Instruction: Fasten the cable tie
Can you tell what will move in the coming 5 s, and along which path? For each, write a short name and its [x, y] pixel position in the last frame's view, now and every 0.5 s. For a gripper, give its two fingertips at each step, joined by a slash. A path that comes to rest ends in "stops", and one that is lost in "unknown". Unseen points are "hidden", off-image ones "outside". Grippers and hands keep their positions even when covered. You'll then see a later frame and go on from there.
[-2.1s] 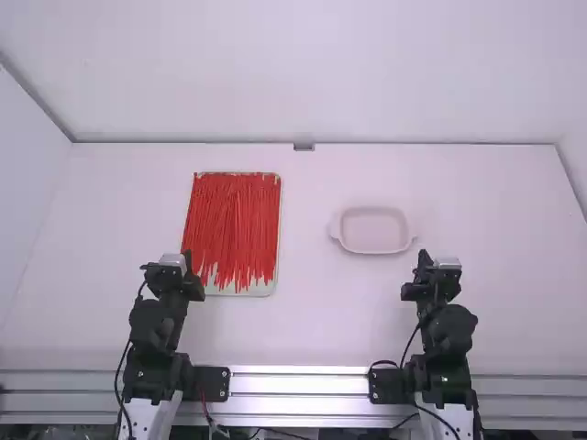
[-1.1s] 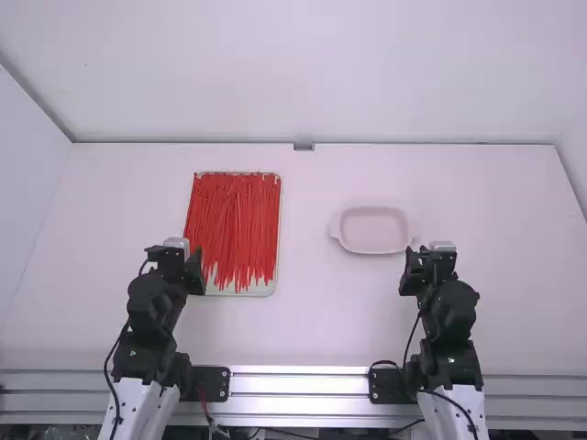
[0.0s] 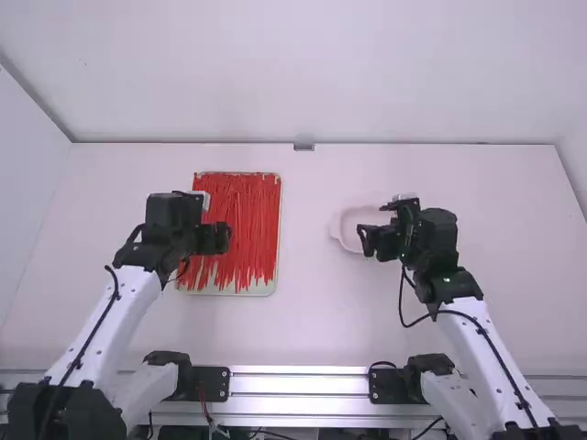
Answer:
robot's left gripper: [200, 232]/[231, 233] [199, 210]/[235, 209] [208, 186]/[243, 185] [222, 181]/[250, 179] [230, 182]/[250, 180] [238, 188]/[249, 187] [245, 189]/[253, 188] [241, 189]/[250, 189] [242, 189]/[253, 189] [241, 191]/[251, 190] [240, 194]/[250, 194]
robot's right gripper: [357, 227]/[389, 221] [344, 210]/[377, 202] [329, 203]/[360, 192] [318, 194]/[347, 182] stops

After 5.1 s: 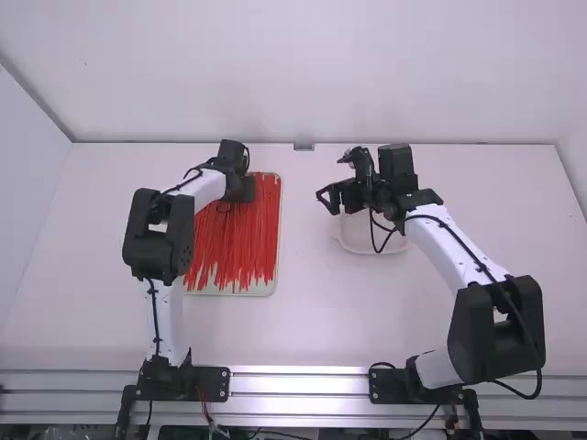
red cable tie: [237, 236] [237, 236] [237, 236] [237, 236] [236, 236] [235, 232] [234, 212] [238, 212] [261, 209] [282, 202] [289, 199]
robot's left gripper: [241, 194]/[249, 194] [242, 192]/[248, 192] [243, 192]/[248, 192] [245, 192]/[249, 192] [246, 195]/[249, 194] [245, 193]/[246, 193] [240, 158]/[241, 158] [231, 147]/[233, 147] [256, 155]/[257, 155] [281, 152]/[282, 152] [282, 148]/[283, 148]
robot's right gripper: [317, 194]/[345, 183] [317, 194]/[345, 183] [317, 194]/[345, 183] [317, 194]/[345, 183] [317, 194]/[345, 183] [317, 194]/[345, 183] [315, 192]/[343, 181] [302, 189]/[323, 175] [280, 196]/[296, 176] [276, 189]/[288, 174] [282, 181]/[282, 181]

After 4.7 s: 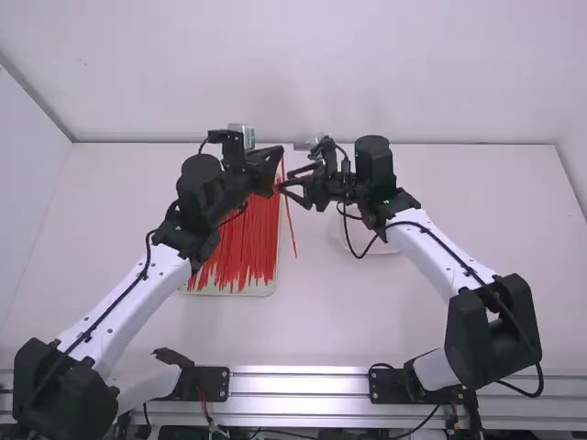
red cable tie: [287, 202] [291, 197] [311, 187] [314, 183] [309, 182] [307, 182] [304, 182] [302, 177] [297, 163] [291, 144] [295, 133]
robot's left gripper: [281, 150]/[282, 150] [281, 148]/[285, 148] [264, 150]/[287, 157] [252, 122]/[268, 148] [275, 132]/[277, 166] [296, 136]/[294, 162] [305, 142]/[304, 159] [305, 151]/[305, 151] [301, 136]/[301, 136] [289, 98]/[289, 98] [290, 92]/[290, 92]
robot's right gripper: [278, 187]/[287, 176] [282, 181]/[282, 181] [303, 171]/[303, 171] [307, 168]/[307, 168] [305, 170]/[305, 170] [301, 172]/[301, 172] [300, 171]/[300, 171] [295, 173]/[295, 173] [298, 186]/[295, 169] [298, 203]/[293, 173] [291, 195]/[290, 192]

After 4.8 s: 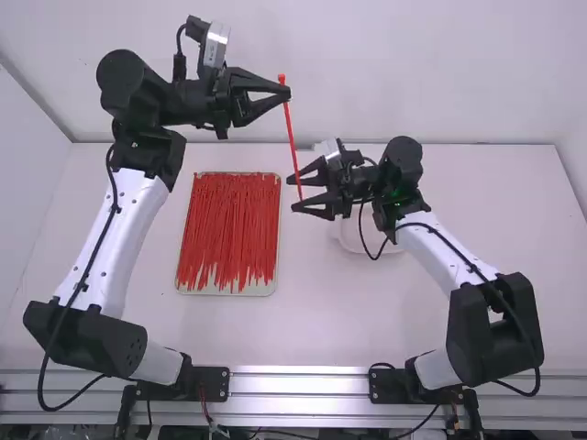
red cable tie: [292, 137] [300, 126] [308, 114] [330, 108] [324, 98] [318, 99] [315, 105] [313, 107] [310, 107] [293, 105] [274, 107]
robot's left gripper: [290, 93]/[290, 93] [290, 87]/[290, 94] [285, 86]/[296, 117] [280, 83]/[298, 111] [274, 66]/[297, 91] [268, 63]/[293, 76] [294, 63]/[306, 70] [294, 56]/[301, 60] [296, 53]/[296, 53] [285, 50]/[285, 50] [268, 57]/[268, 57]
robot's right gripper: [293, 207]/[288, 182] [289, 188]/[289, 188] [300, 166]/[300, 166] [324, 152]/[324, 152] [334, 142]/[334, 142] [337, 147]/[337, 147] [332, 157]/[332, 157] [337, 157]/[337, 157] [333, 156]/[333, 156] [289, 166]/[331, 156] [272, 183]/[317, 153]

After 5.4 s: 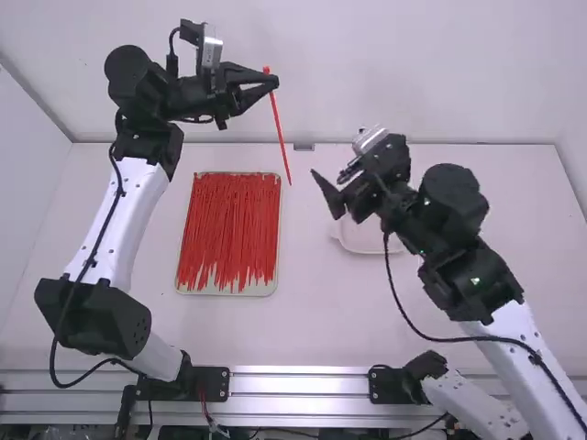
red cable tie: [278, 126] [288, 141] [299, 141] [299, 148] [300, 155] [301, 158] [302, 156] [304, 153] stops
robot's left gripper: [278, 80]/[278, 80] [291, 99]/[291, 99] [304, 100]/[304, 100] [304, 122]/[304, 122] [305, 129]/[305, 129] [309, 123]/[309, 123] [310, 112]/[309, 119] [309, 105]/[308, 115] [310, 104]/[310, 111] stops
robot's right gripper: [309, 174]/[354, 135] [350, 145]/[380, 103] [330, 167]/[336, 127] [309, 185]/[310, 151] [294, 186]/[296, 162] [295, 181]/[296, 164] [298, 165]/[298, 165] [301, 163]/[301, 163] stops

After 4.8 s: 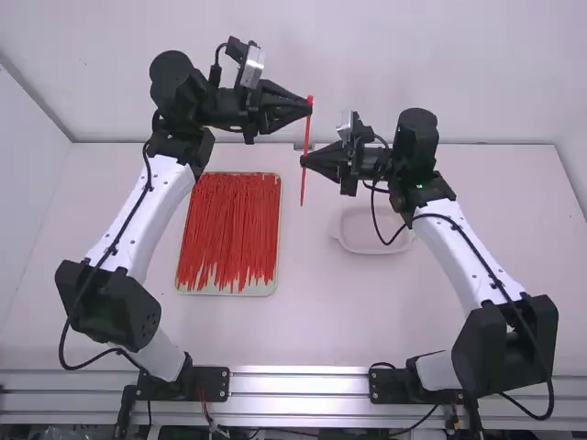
red cable tie: [305, 150] [305, 151] [298, 144] [291, 140] [286, 143] [283, 149] [284, 160] [285, 171] [287, 173] [290, 170] [293, 169]
robot's left gripper: [312, 106]/[312, 109] [315, 109]/[315, 111] [316, 110]/[316, 110] [288, 87]/[288, 87] [286, 85]/[286, 85] [276, 86]/[276, 86] [279, 97]/[279, 97] [286, 114]/[286, 114] [287, 113]/[287, 113] [288, 108]/[288, 108] [291, 108]/[291, 108]
robot's right gripper: [301, 161]/[301, 161] [301, 162]/[301, 162] [300, 169]/[302, 154] [301, 172]/[311, 133] [302, 180]/[310, 132] [304, 191]/[307, 142] [306, 206]/[303, 159] [300, 210]/[293, 168] [300, 215]/[293, 176] [299, 213]/[296, 190] [298, 206]/[297, 196]

